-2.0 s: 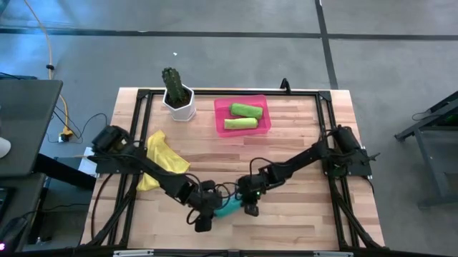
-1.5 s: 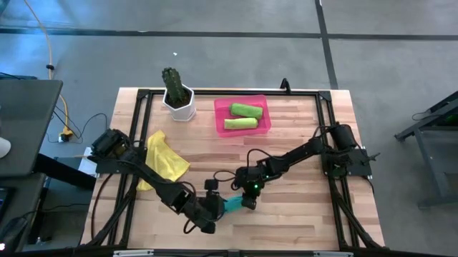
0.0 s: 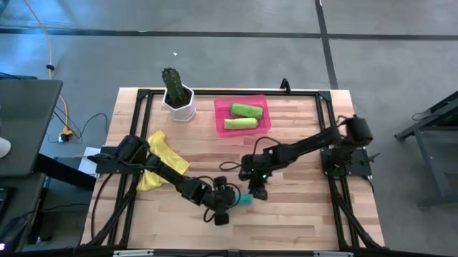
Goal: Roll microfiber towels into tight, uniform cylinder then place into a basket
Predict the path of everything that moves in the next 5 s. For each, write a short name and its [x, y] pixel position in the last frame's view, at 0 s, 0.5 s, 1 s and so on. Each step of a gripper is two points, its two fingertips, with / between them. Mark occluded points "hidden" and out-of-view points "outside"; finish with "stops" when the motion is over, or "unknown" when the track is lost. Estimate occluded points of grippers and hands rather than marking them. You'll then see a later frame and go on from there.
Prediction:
teal rolled towel: [237, 200] [242, 160] [247, 121] [247, 118] [246, 116] stops
robot's left gripper: [232, 204]/[232, 205] [240, 168]/[240, 169] [246, 122]/[247, 123] [247, 117]/[247, 118] [246, 117]/[246, 118] [245, 114]/[245, 119] [242, 111]/[243, 118] [243, 111]/[244, 118] [237, 111]/[239, 118] [215, 143]/[215, 150] [208, 162]/[207, 169]
robot's right gripper: [248, 195]/[248, 190] [260, 181]/[259, 176] [268, 179]/[267, 173] [266, 171]/[265, 165] [266, 171]/[265, 165] [266, 171]/[265, 165] [267, 171]/[266, 165] [267, 171]/[266, 165] [268, 171]/[267, 165] [277, 182]/[274, 176] [276, 182]/[274, 177]

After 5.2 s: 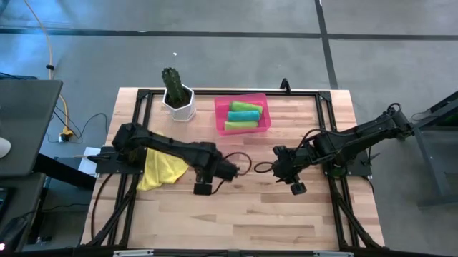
yellow microfiber towel: [161, 163] [161, 163] [161, 163] [164, 164] [181, 164] [201, 167] [221, 172] [226, 174] [226, 174] [229, 175] [237, 177]
robot's left gripper: [207, 167]/[206, 174] [196, 154]/[199, 161] [179, 155]/[183, 160] [177, 166]/[181, 169] [194, 167]/[197, 170] [219, 174]/[221, 179] [243, 188]/[245, 194] [245, 194]/[245, 200] [213, 169]/[215, 175] [205, 170]/[208, 175] [218, 177]/[221, 182]

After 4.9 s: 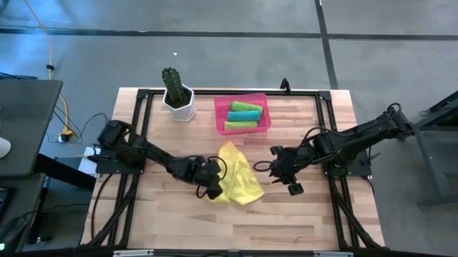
robot's left gripper: [215, 176]/[218, 181] [229, 179]/[232, 185] [236, 189]/[237, 195] [234, 194]/[235, 200] [234, 194]/[235, 200] [234, 195]/[235, 201] [232, 199]/[233, 205] stops
robot's right gripper: [272, 183]/[269, 177] [272, 183]/[269, 177] [270, 179]/[267, 174] [264, 182]/[264, 176] [256, 182]/[256, 177] [268, 189]/[270, 185] stops

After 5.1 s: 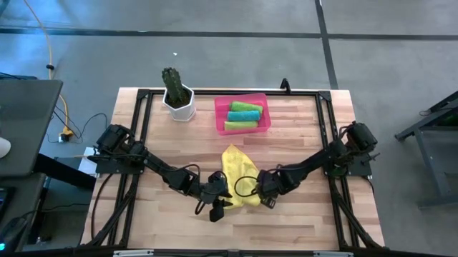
yellow microfiber towel: [240, 179] [247, 180] [261, 182] [265, 187] [260, 190] [255, 186] [251, 181] [253, 180] [253, 180] [251, 178] [249, 176]
robot's left gripper: [232, 198]/[233, 205] [233, 194]/[234, 201] [242, 175]/[243, 183] [254, 176]/[254, 184] [255, 187]/[253, 195] [249, 173]/[250, 181] [246, 163]/[249, 171] [249, 158]/[252, 166] [248, 160]/[252, 167] [239, 163]/[242, 169] [238, 168]/[240, 172]
robot's right gripper: [267, 190]/[269, 188] [273, 185]/[273, 185] [283, 176]/[283, 176] [273, 182]/[273, 182] [266, 179]/[266, 179] [261, 172]/[261, 172] [258, 163]/[258, 163] [258, 161]/[258, 161] stops

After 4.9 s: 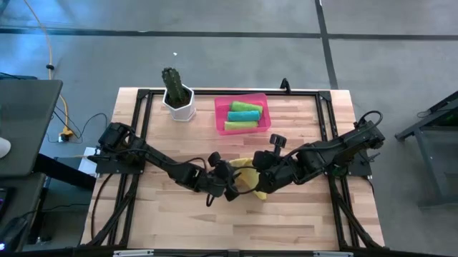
yellow microfiber towel: [250, 176] [248, 175] [245, 177] [245, 178] [238, 174] [225, 168] [224, 158] [227, 140] [229, 139] [231, 166] [233, 187]
robot's left gripper: [239, 169]/[242, 173] [233, 163]/[236, 166] [234, 165]/[236, 168] [234, 165]/[236, 168] [220, 173]/[220, 174] [198, 155]/[198, 155] [197, 139]/[197, 139] [197, 123]/[197, 123] [204, 147]/[204, 147] [207, 192]/[207, 192] [212, 208]/[212, 208]
robot's right gripper: [256, 159]/[256, 159] [254, 160]/[254, 160] [249, 161]/[249, 161] [249, 161]/[249, 161] [260, 151]/[260, 151] [250, 162]/[250, 162] [253, 150]/[253, 150] [260, 130]/[260, 130] [265, 142]/[265, 142] [268, 188]/[268, 188] [265, 193]/[265, 193]

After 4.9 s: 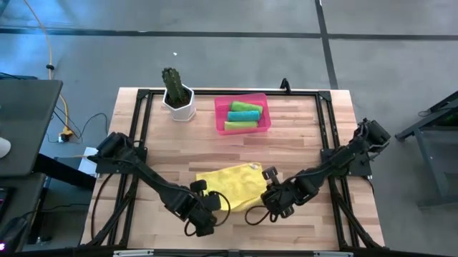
robot's left gripper: [212, 208]/[212, 208] [208, 206]/[208, 206] [208, 190]/[208, 190] [209, 182]/[209, 182] [210, 180]/[210, 180] [209, 179]/[209, 179] [205, 178]/[205, 178] stops
robot's right gripper: [265, 193]/[265, 193] [266, 188]/[266, 188] [263, 176]/[262, 175] [259, 170]/[258, 170] [258, 169]/[258, 169] [258, 169]/[257, 169] [260, 168]/[259, 164] [255, 173]/[254, 168] [256, 170]/[255, 163] [259, 171]/[258, 166] [260, 170]/[260, 169]

